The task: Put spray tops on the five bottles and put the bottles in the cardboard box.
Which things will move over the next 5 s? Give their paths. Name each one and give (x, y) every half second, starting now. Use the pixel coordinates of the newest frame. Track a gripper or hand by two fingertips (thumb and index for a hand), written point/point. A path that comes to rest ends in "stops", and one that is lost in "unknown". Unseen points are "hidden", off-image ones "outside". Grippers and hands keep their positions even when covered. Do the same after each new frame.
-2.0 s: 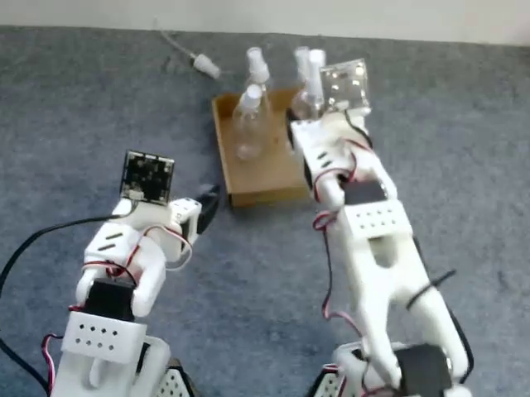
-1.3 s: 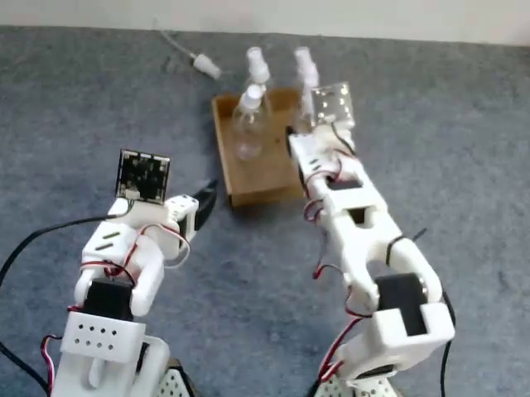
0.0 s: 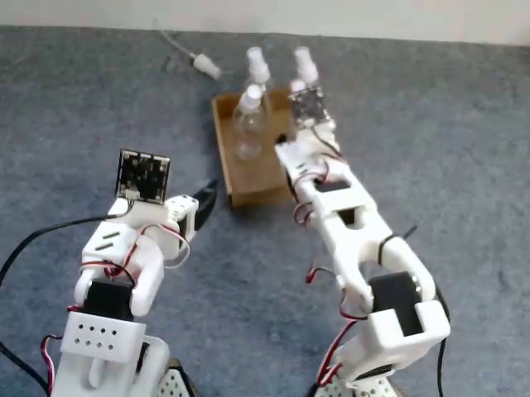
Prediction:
white spray top with tube: (195, 58) (195, 58) (195, 58) (195, 58) (195, 58) (195, 58) (195, 58) (191, 94) (181, 183) (196, 252) (200, 265)
left gripper: (161, 180)/(217, 179) (161, 180)/(217, 179) (149, 187)/(206, 185) (137, 193)/(194, 190) (133, 208)/(188, 207) (142, 247)/(195, 251) (149, 277)/(200, 285) stops
right gripper: (282, 136)/(313, 130) (282, 127)/(322, 121) (297, 169)/(329, 164) (312, 212)/(335, 208) (322, 252)/(338, 248) (322, 269)/(337, 266) (322, 284)/(336, 280) stops
human hand: outside outside outside outside outside outside outside (191, 132)/(196, 99) (199, 189)/(198, 168) outside outside

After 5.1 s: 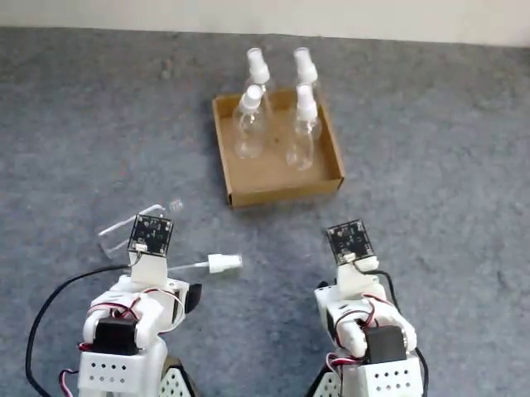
left gripper: (149, 277)/(200, 285) (149, 277)/(200, 285) (149, 277)/(200, 285) (149, 277)/(200, 285) (149, 277)/(200, 285) (149, 277)/(200, 285) (147, 273)/(199, 280) (80, 249)/(141, 242) (36, 220)/(101, 220) (33, 193)/(89, 205) (75, 203)/(120, 223)
right gripper: (322, 284)/(336, 280) (322, 284)/(336, 280) (322, 284)/(336, 280) (322, 284)/(336, 280) (322, 284)/(336, 280) (323, 276)/(337, 272) (326, 233)/(343, 232) (289, 240)/(306, 233) (217, 263)/(231, 250) (210, 268)/(225, 258) (239, 260)/(255, 251)

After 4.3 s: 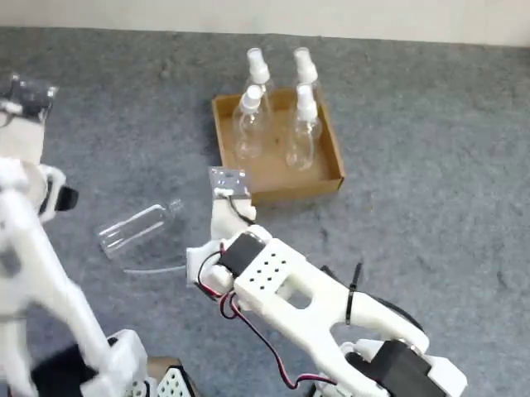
clear plastic bottle: (138, 229) (138, 229) (138, 229) (140, 224) (177, 209) (293, 239) (309, 253) (307, 252) (305, 252) (307, 251) (331, 253)
left gripper: (17, 189)/(76, 198) (58, 199)/(108, 216) (99, 209)/(139, 233) (136, 212)/(167, 242) (179, 203)/(203, 225) (295, 236)/(318, 252) (291, 239)/(318, 254) (209, 225)/(242, 245) (128, 212)/(166, 237) (109, 213)/(147, 238) (164, 240)/(183, 270)
right gripper: (199, 271)/(213, 261) (228, 263)/(243, 253) (257, 255)/(273, 246) (297, 248)/(314, 242) (377, 248)/(398, 249) (423, 253)/(445, 261) (414, 252)/(438, 259) (363, 236)/(389, 237) (311, 220)/(341, 215) (290, 225)/(324, 220) (314, 230)/(346, 228)

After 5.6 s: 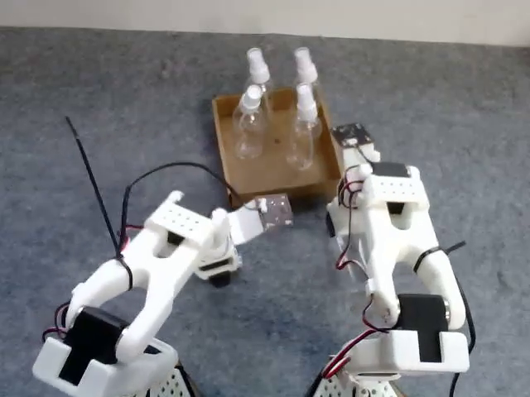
clear plastic bottle: (352, 260) (353, 262) (348, 270) (344, 275) hidden hidden hidden hidden hidden hidden hidden
white spray top with tube: (200, 265) hidden hidden hidden hidden (115, 170) (130, 157) (148, 142) (166, 146) (164, 140) (172, 165)
left gripper: (217, 258)/(221, 285) (191, 258)/(197, 272) (148, 254)/(156, 261) (124, 233)/(136, 239) (116, 190)/(135, 192) (108, 148)/(134, 145) (112, 129)/(141, 122) (120, 117)/(150, 105) (139, 122)/(170, 110) (136, 116)/(167, 103) (149, 146)/(177, 135)
right gripper: (331, 232)/(359, 228) (331, 237)/(359, 230) (323, 252)/(350, 242) (302, 257)/(329, 245) (261, 247)/(288, 232) (220, 238)/(247, 220) (203, 240)/(229, 221) (191, 246)/(218, 225) stops

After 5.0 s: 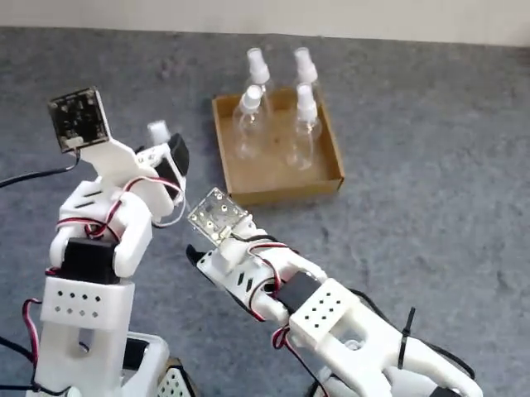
clear plastic bottle: hidden (217, 251) (217, 242) (239, 218) (248, 200) (239, 190) (237, 179) (244, 169) (252, 158) (252, 162) (252, 164)
white spray top with tube: (172, 165) (186, 190) (197, 198) (229, 178) (242, 159) (233, 147) (231, 138) (240, 130) (250, 122) (249, 130) (249, 131)
left gripper: (149, 146)/(177, 135) (163, 168)/(194, 163) (177, 182)/(213, 183) (172, 177)/(220, 184) (170, 179)/(225, 191) (179, 192)/(233, 207) (174, 197)/(231, 210) (150, 188)/(212, 195) (126, 179)/(194, 179) stops
right gripper: (189, 247)/(215, 226) (192, 243)/(220, 223) (197, 237)/(226, 218) (216, 209)/(250, 195) (221, 183)/(257, 172) (210, 167)/(247, 155) (209, 152)/(245, 141) (223, 138)/(256, 130) (237, 124)/(267, 118) (229, 123)/(267, 116) (226, 122)/(267, 114)

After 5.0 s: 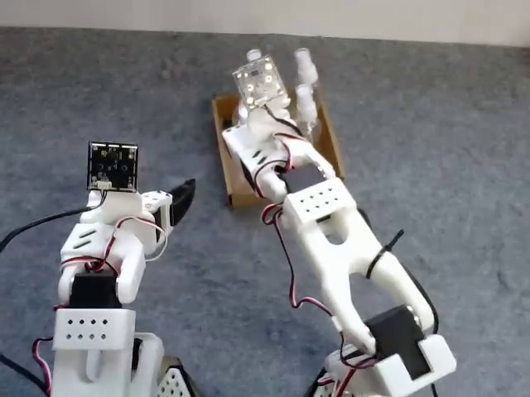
left gripper: (126, 179)/(194, 179) (126, 179)/(194, 179) (124, 180)/(192, 179) (120, 181)/(189, 179) (116, 182)/(185, 178) (119, 201)/(186, 198) (128, 234)/(189, 233) (135, 262)/(189, 263) (137, 276)/(176, 278) (144, 275)/(187, 280) (147, 275)/(194, 281)
right gripper: (226, 122)/(267, 114) (227, 124)/(267, 115) (240, 135)/(276, 126) (272, 160)/(301, 153) (304, 185)/(326, 181) (319, 210)/(336, 207) (325, 235)/(337, 231) (329, 256)/(338, 251) stops

